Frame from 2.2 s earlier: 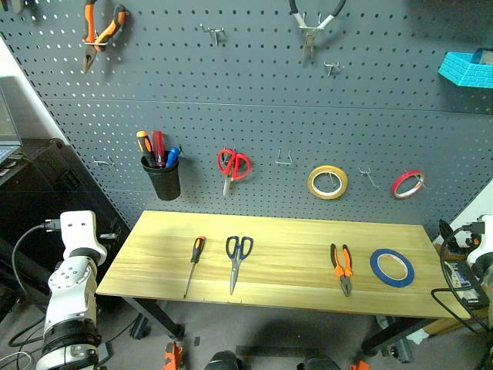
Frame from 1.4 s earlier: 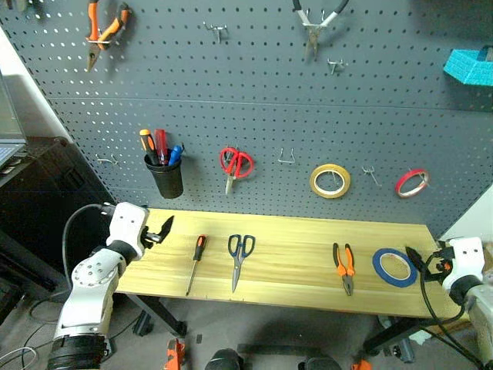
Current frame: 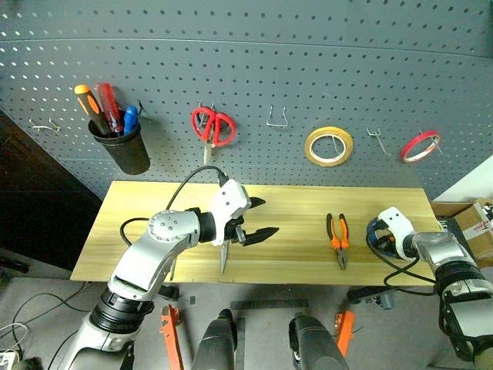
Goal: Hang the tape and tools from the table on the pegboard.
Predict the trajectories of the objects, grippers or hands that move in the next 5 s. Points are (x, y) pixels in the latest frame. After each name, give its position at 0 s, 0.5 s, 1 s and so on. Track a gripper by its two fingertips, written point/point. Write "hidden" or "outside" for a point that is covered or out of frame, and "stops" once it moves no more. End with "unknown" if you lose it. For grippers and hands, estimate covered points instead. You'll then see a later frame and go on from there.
blue tape roll: (387, 236) (384, 202) (376, 157) (370, 147) (368, 146) (368, 145) (366, 146) (364, 147) (368, 149) (373, 151) (374, 151)
orange and black pliers: (338, 240) (339, 239) (337, 237) (338, 237) (337, 237) (337, 237) (331, 234) (307, 195) (265, 101) (256, 57) (277, 86)
left gripper: (267, 201)/(280, 229) (274, 185)/(289, 211) (278, 166)/(297, 189) (259, 174)/(275, 198) (235, 191)/(246, 218) (238, 191)/(249, 218) (234, 196)/(245, 222) (213, 186)/(230, 208) (189, 162)/(213, 177) (200, 150)/(224, 164) (208, 143)/(233, 159)
right gripper: (371, 244)/(385, 231) (363, 211)/(375, 203) (351, 169)/(362, 164) (333, 193)/(353, 189) (318, 236)/(349, 231) (327, 235)/(351, 233) (323, 235)/(340, 233) (298, 199)/(312, 197) (251, 109)/(268, 107) (243, 66)/(259, 64) (267, 97)/(282, 94)

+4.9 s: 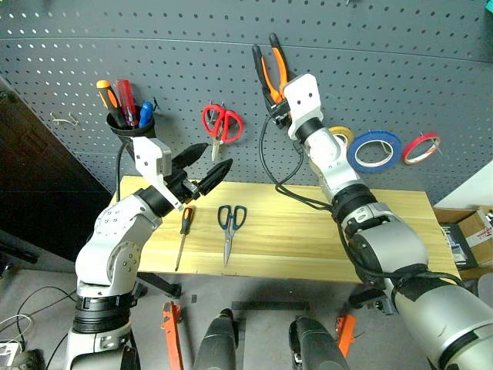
orange and black pliers: (273, 80) (277, 92) (277, 101) (279, 101) (282, 102) stops
blue-handled scissors: (230, 230) (229, 230) (227, 231) (229, 231) (231, 230) (232, 230) (232, 230) (235, 227) (235, 199) (221, 151) (211, 134)
left gripper: (209, 143)/(233, 159) (206, 170)/(232, 182) (203, 203)/(230, 212) (205, 229)/(233, 233) (210, 236)/(236, 237) (215, 237)/(238, 238) (218, 236)/(240, 237) (229, 235)/(238, 236) (227, 212)/(234, 214) (213, 168)/(221, 171) (208, 150)/(217, 152)
right gripper: (263, 89)/(279, 86) (272, 138)/(291, 127) (280, 190)/(302, 169) (272, 219)/(292, 193) (270, 227)/(289, 200) (271, 238)/(288, 207) (272, 242)/(288, 211) (275, 236)/(292, 205) (280, 221)/(299, 190) (288, 203)/(309, 173) (290, 196)/(313, 166)

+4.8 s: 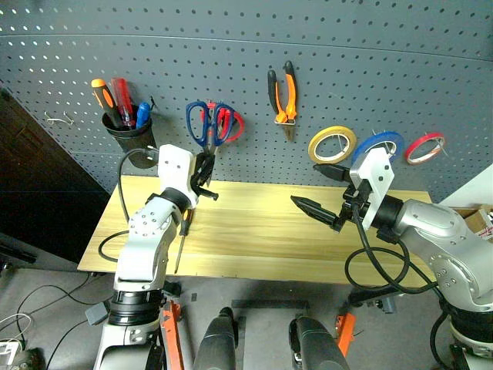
blue tape roll: (378, 151) (374, 150) (372, 149) (370, 149) (365, 147) (365, 147) (366, 147) (367, 147) (371, 149) (373, 150) (369, 148)
orange and black pliers: (284, 101) (280, 101) (277, 101) (275, 100) (270, 100) (270, 101) (271, 100) (271, 99) (277, 99) (278, 99) (274, 99)
black and orange screwdriver: (183, 236) (182, 237) (180, 238) (180, 238) (176, 240) (176, 240) (175, 239) (174, 238) (145, 171) (104, 65) (105, 94)
left gripper: (206, 152)/(214, 154) (212, 148)/(221, 150) (213, 150)/(222, 152) (212, 153)/(221, 156) (186, 188)/(215, 190) (162, 219)/(194, 220) (167, 222)/(189, 224) (172, 225)/(184, 227) (143, 161)/(154, 162) (97, 51)/(110, 51) (74, 55)/(109, 56)
right gripper: (290, 197)/(313, 166) (289, 194)/(312, 165) (288, 192)/(311, 163) (284, 189)/(307, 158) (274, 186)/(300, 156) (263, 203)/(288, 177) (255, 212)/(277, 183) (247, 222)/(266, 188) (244, 224)/(258, 183) (246, 217)/(259, 176) (246, 205)/(261, 165)

